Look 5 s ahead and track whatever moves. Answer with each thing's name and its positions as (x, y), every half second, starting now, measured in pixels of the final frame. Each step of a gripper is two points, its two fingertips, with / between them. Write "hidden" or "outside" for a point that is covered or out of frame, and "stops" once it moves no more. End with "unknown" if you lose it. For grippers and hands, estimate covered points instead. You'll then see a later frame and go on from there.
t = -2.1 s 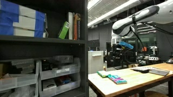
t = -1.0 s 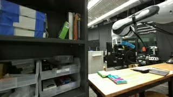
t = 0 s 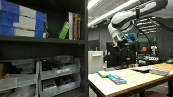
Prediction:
gripper: (133, 63)/(131, 64) (137, 61)/(137, 61) (133, 63)/(134, 61) (128, 64)/(127, 60) (122, 63)/(120, 56) (116, 60)/(113, 51) (108, 56)/(104, 44) (93, 52)/(87, 39) (80, 41)/(74, 27) (68, 42)/(59, 29) (61, 47)/(49, 36)

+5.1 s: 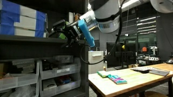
gripper: (60, 47)/(49, 36) (60, 47)/(49, 35) (62, 46)/(52, 35) (64, 42)/(54, 31) (65, 38)/(55, 26) (66, 36)/(56, 24) (65, 36)/(56, 25) (65, 35)/(55, 25) (66, 36)/(56, 28) (66, 37)/(55, 29) (65, 37)/(54, 30)

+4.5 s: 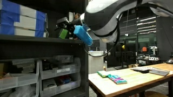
gripper: (66, 37)/(55, 29) (65, 37)/(55, 30) (64, 36)/(53, 26) (66, 33)/(56, 24) (61, 36)/(49, 26) (58, 36)/(45, 26) (58, 36)/(46, 26) (61, 34)/(49, 25) (64, 36)/(52, 27) (65, 37)/(52, 29) (66, 37)/(54, 29)

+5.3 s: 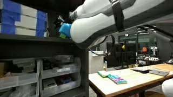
green box: (64, 30) (64, 30) (64, 30) (64, 30) (64, 30) (63, 30) (63, 30) (66, 30) (69, 31) (73, 31) (76, 31)
gripper: (67, 35)/(55, 28) (69, 35)/(57, 28) (68, 34)/(57, 27) (67, 35)/(56, 28) (64, 34)/(59, 31) (64, 34)/(60, 31) (63, 33)/(59, 30) (69, 34)/(65, 31) (72, 34)/(68, 31) (73, 33)/(69, 30) (78, 34)/(75, 30)

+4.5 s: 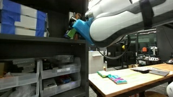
green box: (73, 31) (76, 31) (79, 32) (82, 32) (82, 33) (83, 34) (86, 35) (89, 36) (92, 37) (94, 37) (94, 37)
gripper: (73, 33)/(69, 30) (78, 34)/(74, 30) (81, 34)/(78, 31) (82, 36)/(78, 32) (82, 36)/(78, 32) (82, 37)/(78, 34) (80, 37)/(76, 34) (86, 39)/(83, 35) (91, 40)/(89, 37) (93, 41)/(90, 37) (92, 39)/(90, 36)

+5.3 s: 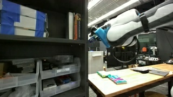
green box: (95, 37) (94, 38) (95, 42) (96, 46) (97, 51) (98, 57) (100, 61) (103, 64) (103, 68) (103, 72) (106, 75)
gripper: (92, 39)/(89, 36) (89, 42)/(87, 40) (94, 45)/(92, 43) (96, 47)/(94, 45) (95, 53)/(93, 51) (97, 60)/(95, 58) (100, 64)/(98, 62) (105, 68)/(102, 66) (103, 70)/(101, 68) (102, 75)/(100, 73) (105, 79)/(103, 77)

